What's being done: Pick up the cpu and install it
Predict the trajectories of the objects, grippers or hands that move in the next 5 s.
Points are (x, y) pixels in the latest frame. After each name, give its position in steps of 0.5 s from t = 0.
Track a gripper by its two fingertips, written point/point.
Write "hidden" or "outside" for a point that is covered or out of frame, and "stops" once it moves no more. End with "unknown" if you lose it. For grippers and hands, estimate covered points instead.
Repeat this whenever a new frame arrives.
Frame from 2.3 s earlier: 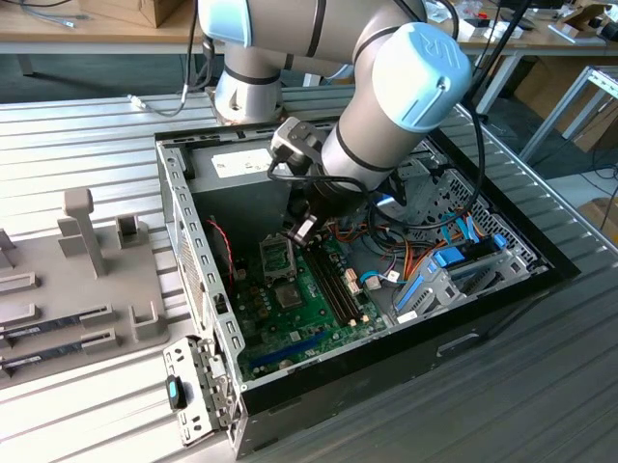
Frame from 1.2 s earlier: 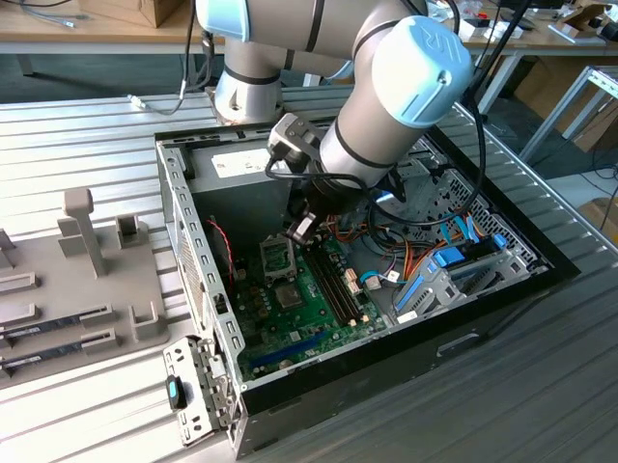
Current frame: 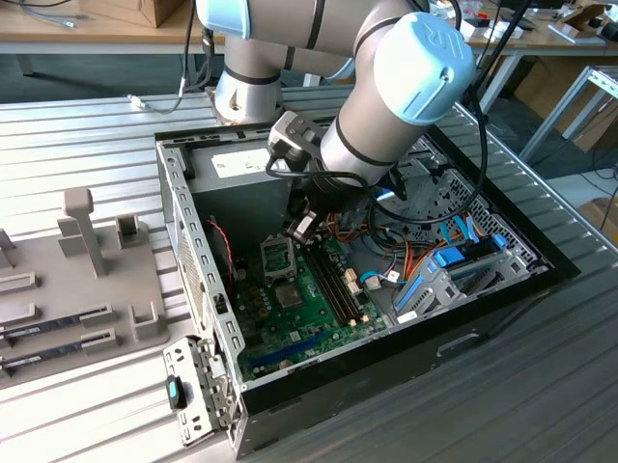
gripper: (295, 232)/(295, 232) (295, 231)/(295, 231) (296, 232)/(296, 233) (297, 234)/(296, 234) (299, 238)/(299, 239) (300, 241)/(300, 242) (302, 244)/(302, 244) stops

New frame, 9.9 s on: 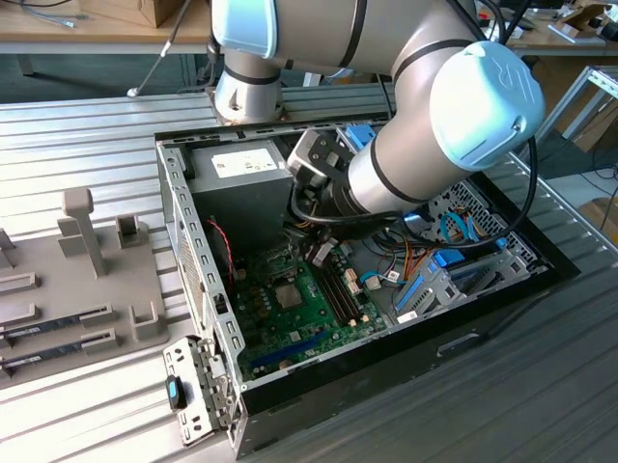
metal CPU socket retention plate: (280, 265) (280, 265) (283, 277) (288, 296) stops
gripper: (305, 246)/(305, 246) (306, 247)/(306, 247) (307, 249)/(307, 249) (307, 249)/(307, 250) (307, 249)/(307, 250) (305, 246)/(305, 246) (302, 241)/(302, 242) (309, 240)/(309, 240) (313, 236)/(313, 236) (310, 229)/(310, 229) (310, 231)/(309, 231)

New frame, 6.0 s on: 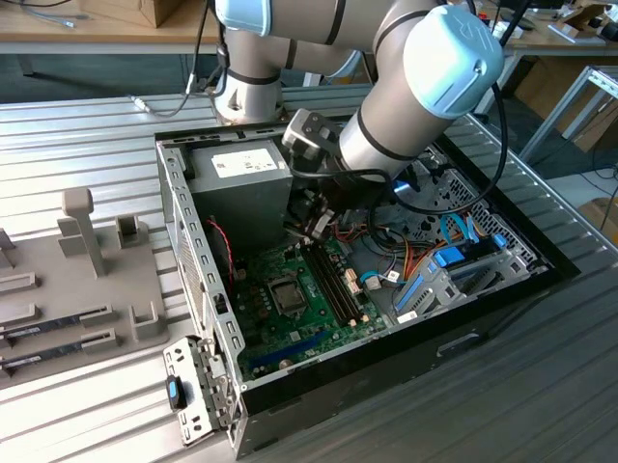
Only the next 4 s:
gripper: (305, 230)/(304, 230) (303, 231)/(303, 231) (300, 232)/(300, 232) (296, 233)/(296, 233) (295, 234)/(295, 234) (296, 236)/(296, 237) (298, 239)/(298, 239) (302, 241)/(301, 241) (304, 245)/(304, 245)

